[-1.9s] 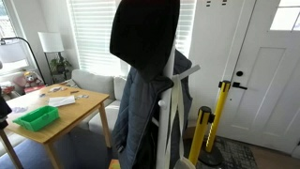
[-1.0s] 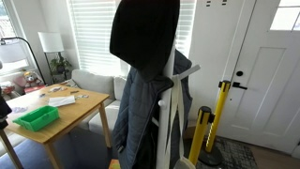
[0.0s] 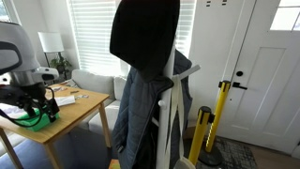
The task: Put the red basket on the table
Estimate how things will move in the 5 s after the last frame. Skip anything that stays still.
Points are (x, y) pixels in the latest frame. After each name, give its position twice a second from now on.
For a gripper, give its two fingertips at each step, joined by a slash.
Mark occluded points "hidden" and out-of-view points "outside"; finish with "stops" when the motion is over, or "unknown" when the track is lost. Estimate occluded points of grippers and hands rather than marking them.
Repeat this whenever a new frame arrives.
gripper: (53, 121)/(35, 117) (82, 127)/(68, 123) (97, 147)/(85, 142) (103, 165)/(91, 158) (103, 165)/(92, 158) outside/(97, 167) outside outside outside outside outside

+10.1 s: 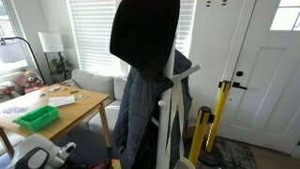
red basket: (102, 167) (105, 163) (105, 154) (104, 145) (104, 144) (104, 132) (103, 114) (92, 103) (73, 97) (72, 97) (67, 100)
gripper: outside (96, 167)/outside (96, 158)/(95, 158) (95, 147)/(94, 147) (95, 148)/(94, 148) (96, 137)/(96, 137) (96, 120)/(96, 120) (87, 111)/(87, 111) (66, 108)/(66, 108) (66, 108)/(66, 109) (60, 110)/(61, 111)

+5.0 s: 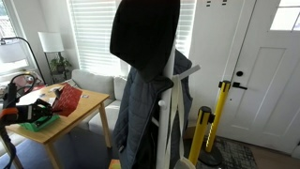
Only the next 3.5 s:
red basket: (67, 100) (66, 105) (63, 105) (59, 104) (56, 104) (58, 107) stops
green plastic bin: (37, 118) (36, 119) (32, 120) (26, 120) (19, 120) stops
gripper: (60, 110)/(61, 111) (59, 114)/(59, 115) (58, 115)/(58, 115) (57, 113)/(57, 113) (52, 110)/(52, 112) (50, 106)/(52, 114) (50, 103)/(53, 116) (38, 101)/(43, 116)

